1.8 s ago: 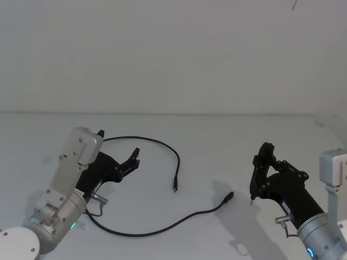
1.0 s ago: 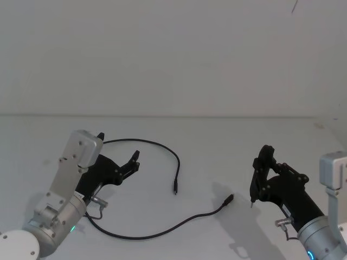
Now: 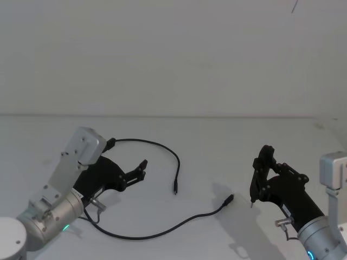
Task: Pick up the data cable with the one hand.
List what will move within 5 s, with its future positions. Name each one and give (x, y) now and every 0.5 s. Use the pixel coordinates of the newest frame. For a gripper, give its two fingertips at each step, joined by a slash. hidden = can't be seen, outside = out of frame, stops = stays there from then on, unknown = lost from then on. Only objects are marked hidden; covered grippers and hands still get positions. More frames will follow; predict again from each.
black test pen: (260, 172) (260, 172) (260, 172) (260, 172) (260, 172) (260, 172) (260, 172) (260, 172) (260, 168) (259, 152) (255, 143)
robot's left gripper: (115, 138)/(146, 160) (135, 152)/(160, 180) (158, 174)/(177, 207) (190, 199)/(203, 233) (197, 204)/(212, 236) (197, 206)/(213, 237) (200, 213)/(212, 235) (203, 220)/(207, 228) (204, 223)/(205, 225) (196, 216)/(197, 218) (192, 200)/(193, 202)
robot's right gripper: (257, 161)/(267, 158) (257, 161)/(267, 158) (257, 161)/(267, 158) (257, 161)/(267, 158) (257, 161)/(267, 158) (257, 161)/(267, 158) (257, 161)/(267, 158) (257, 161)/(267, 158) (258, 160)/(268, 157) (257, 142)/(267, 140) (253, 130)/(263, 128)

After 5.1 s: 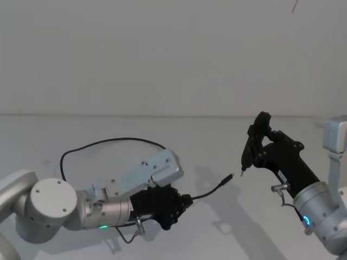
black test pen: (254, 141) (251, 133) (251, 130) (249, 130) (248, 129) (250, 127) (251, 126) (250, 127) (250, 127) stops
robot's left gripper: (192, 198)/(192, 201) (191, 193)/(192, 196) stops
robot's right gripper: (252, 128)/(262, 126) (248, 120)/(259, 118) (248, 118)/(258, 115) (245, 118)/(255, 115) (244, 118)/(254, 115) (247, 115)/(258, 112) stops

